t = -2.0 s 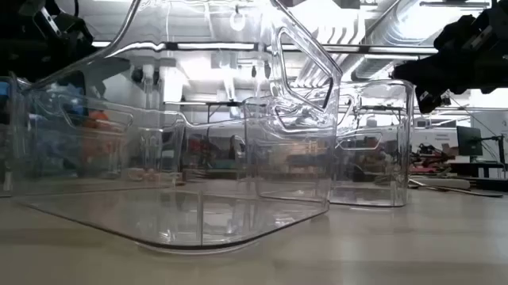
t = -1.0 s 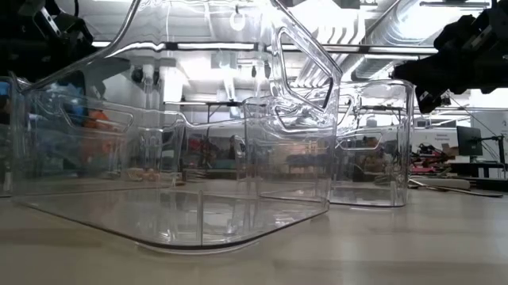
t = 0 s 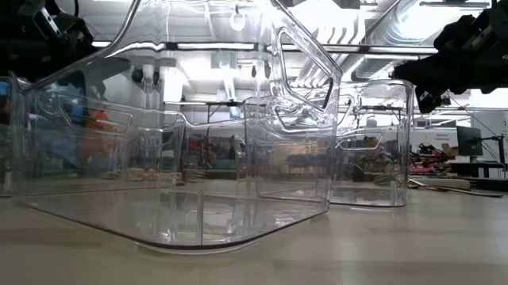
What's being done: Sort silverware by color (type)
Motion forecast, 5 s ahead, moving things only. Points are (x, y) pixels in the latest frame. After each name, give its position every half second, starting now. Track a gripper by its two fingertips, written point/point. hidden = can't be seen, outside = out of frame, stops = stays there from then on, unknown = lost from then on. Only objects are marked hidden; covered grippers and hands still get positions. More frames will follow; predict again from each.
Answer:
robot's left gripper: (133, 50)/(133, 50) (133, 50)/(133, 50) (133, 50)/(133, 50) (133, 50)/(133, 50) (133, 50)/(133, 50) (133, 50)/(133, 50) (133, 50)/(133, 50) (137, 33)/(136, 33) outside outside outside
robot's right gripper: (393, 76)/(393, 76) (393, 76)/(393, 76) (393, 76)/(393, 76) (393, 76)/(393, 76) (392, 70)/(392, 70) (400, 18)/(400, 18) (382, 33)/(382, 33) (375, 23)/(375, 23) (374, 23)/(374, 23) (374, 22)/(374, 23) (385, 96)/(395, 101)

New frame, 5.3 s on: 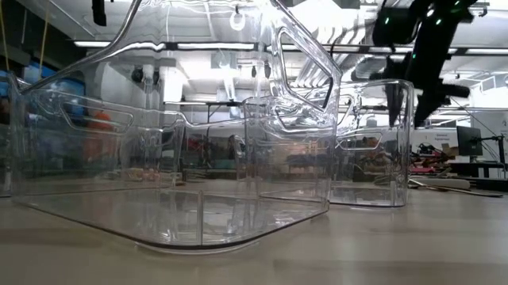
robot's right gripper: (397, 131)/(415, 132) (407, 162)/(424, 160) (405, 162)/(421, 161) (411, 177)/(429, 177) (409, 176)/(425, 176) (410, 176)/(423, 176) (410, 181)/(423, 181) (398, 169)/(411, 170) (410, 176)/(423, 176) (412, 182)/(426, 183) (417, 182)/(419, 182)

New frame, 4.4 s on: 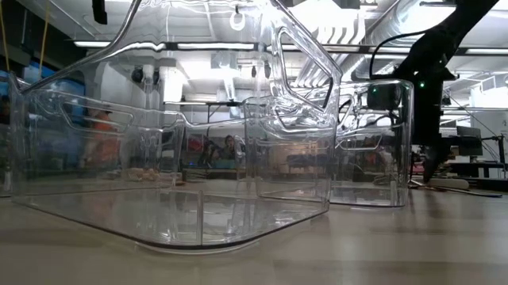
orange and silver utensil: (413, 183) (413, 183) (414, 182) (414, 168) (394, 120) (348, 49) (327, 17) hidden hidden hidden hidden
robot's right gripper: (411, 182)/(424, 183) (416, 182)/(421, 182) (415, 181)/(415, 181) (415, 163)/(415, 163) (393, 123)/(393, 123) (342, 33)/(342, 33) (304, 2)/(304, 2) outside outside stops

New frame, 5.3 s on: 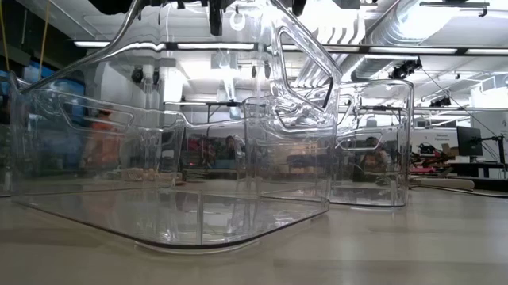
large clear plastic bin: (179, 131) (179, 131) (179, 131) (179, 131) (179, 131) (179, 131) (179, 131) (180, 131) (186, 131) (193, 131) (195, 131)
robot's left gripper: outside outside outside outside (104, 50)/(104, 48) (48, 80)/(50, 78) (46, 110)/(49, 110) (49, 128)/(51, 128) (55, 139)/(57, 140) (52, 139)/(58, 140) (67, 93)/(79, 86)

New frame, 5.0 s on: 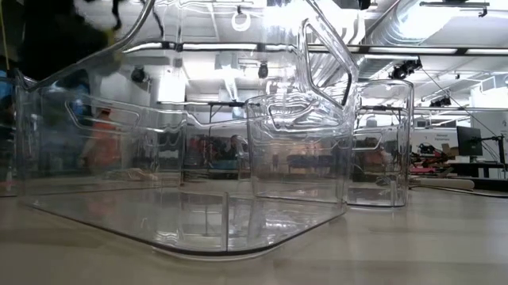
robot's left gripper: (67, 93)/(79, 86) outside outside outside outside (190, 51)/(197, 44) (186, 126)/(190, 124) (182, 158)/(185, 156) (184, 164)/(186, 164) (185, 164)/(185, 164) (187, 158)/(187, 158)
robot's right gripper: outside outside outside outside outside outside outside stops

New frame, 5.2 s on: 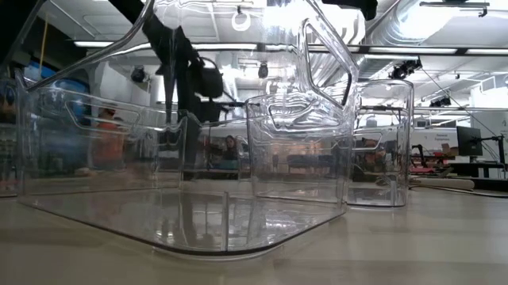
orange-tipped metal utensil: (184, 180) (197, 97) (212, 44) (218, 26) (220, 25) (219, 25) (112, 39) hidden hidden (9, 106) (11, 124)
robot's left gripper: (190, 145)/(190, 145) (220, 61)/(220, 61) outside outside outside outside outside (105, 56)/(105, 56) (115, 85)/(115, 85) (129, 97)/(129, 97) (131, 127)/(132, 127)
robot's right gripper: outside/(323, 2) outside/(323, 2) outside/(323, 1) outside outside outside outside outside outside outside outside

